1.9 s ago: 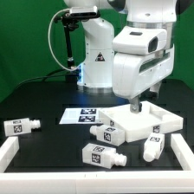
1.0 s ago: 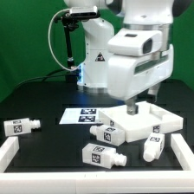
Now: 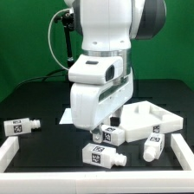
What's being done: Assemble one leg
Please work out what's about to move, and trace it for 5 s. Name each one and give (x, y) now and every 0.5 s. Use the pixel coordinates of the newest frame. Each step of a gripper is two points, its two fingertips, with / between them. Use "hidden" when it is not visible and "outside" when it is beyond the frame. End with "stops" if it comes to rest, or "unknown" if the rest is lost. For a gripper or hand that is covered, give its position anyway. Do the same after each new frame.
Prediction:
white table leg with tags: (103, 156) (102, 157) (101, 158) (89, 156) (69, 154) (49, 151) (45, 151) stops
gripper: (100, 140)/(113, 127) (84, 167)/(98, 153) (89, 163)/(95, 157) (48, 155)/(54, 149) (33, 155)/(40, 149) (55, 143)/(71, 131) (73, 133)/(89, 123) (91, 133)/(108, 123) (94, 135)/(111, 126) (90, 142)/(107, 131) (95, 139)/(102, 134)

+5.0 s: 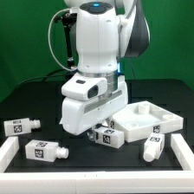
white table leg with tags: (107, 137) (82, 124) (69, 123) (67, 126) stops
gripper: (95, 139)/(102, 134) (69, 122)/(76, 118) (53, 126)/(61, 122) (55, 127)/(63, 123) (66, 119)/(87, 112) (89, 109)/(119, 108) (91, 111)/(121, 109) (109, 122)/(141, 121) (122, 137)/(155, 135) (123, 139)/(155, 139) (131, 145)/(163, 146)

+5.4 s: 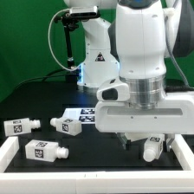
white table leg with tags: (154, 147) (139, 130) (124, 114) (112, 100) (101, 98) (84, 98) (79, 101) (84, 107) (85, 112) (81, 115) (80, 115)
gripper: (131, 150)/(163, 151) (141, 150)/(158, 151) (136, 144)/(150, 144) (104, 102)/(117, 101) (102, 103)/(115, 102) (69, 103)/(81, 102) (69, 105)/(80, 104) (73, 110)/(84, 110) (80, 115)/(91, 115) (75, 119)/(86, 118) (72, 115)/(94, 114)

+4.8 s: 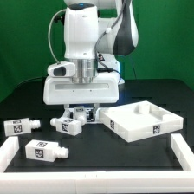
white square tabletop: (141, 121) (141, 121) (141, 121) (141, 121) (141, 121) (140, 118) (134, 103) (130, 107) (131, 128) (136, 142) (139, 151)
gripper: (75, 119)/(86, 118) (79, 104)/(104, 101) (94, 119)/(118, 115) (101, 121)/(125, 117) (104, 127)/(123, 124) (112, 126)/(114, 126) (99, 104)/(101, 104) (93, 104)/(95, 104) (95, 131)/(98, 131) (98, 139)/(100, 139) (99, 148)/(101, 148)

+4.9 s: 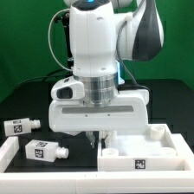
white square tabletop: (138, 150) (141, 155) (142, 158) stops
gripper: (97, 144)/(100, 144) (99, 155)/(101, 155) (98, 157)/(100, 157) (88, 142)/(112, 141) (84, 122)/(113, 118) (70, 126)/(93, 120) (66, 126)/(89, 120) (78, 125)/(100, 119) (75, 126)/(96, 118) (66, 128)/(87, 120) (64, 131)/(85, 124)

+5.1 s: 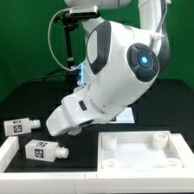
white table leg with tags: (67, 126) (67, 126) (67, 126) (69, 125) (82, 95) (109, 93) (131, 92) (135, 98) (139, 104) (153, 110) (171, 115)
gripper: (66, 132)/(87, 125) (64, 132)/(85, 125) (67, 129)/(80, 125) (72, 126)/(81, 123) (83, 99)/(94, 96) (94, 98)/(105, 96) (124, 90)/(139, 88) (127, 97)/(142, 95) (135, 95)/(151, 94) (146, 99)/(163, 98) (166, 104)/(183, 102)

